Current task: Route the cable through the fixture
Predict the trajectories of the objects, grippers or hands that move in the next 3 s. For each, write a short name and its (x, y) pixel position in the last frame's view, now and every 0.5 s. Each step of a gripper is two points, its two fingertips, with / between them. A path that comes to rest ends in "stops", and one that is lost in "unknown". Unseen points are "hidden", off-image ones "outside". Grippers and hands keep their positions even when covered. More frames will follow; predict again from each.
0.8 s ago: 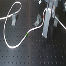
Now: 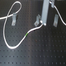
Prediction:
robot gripper: (53, 8)/(53, 6) (53, 11)/(54, 9) (53, 14)/(54, 12) (55, 14)/(55, 13) (55, 14)/(56, 13) (53, 15)/(54, 14) (52, 16)/(53, 15)

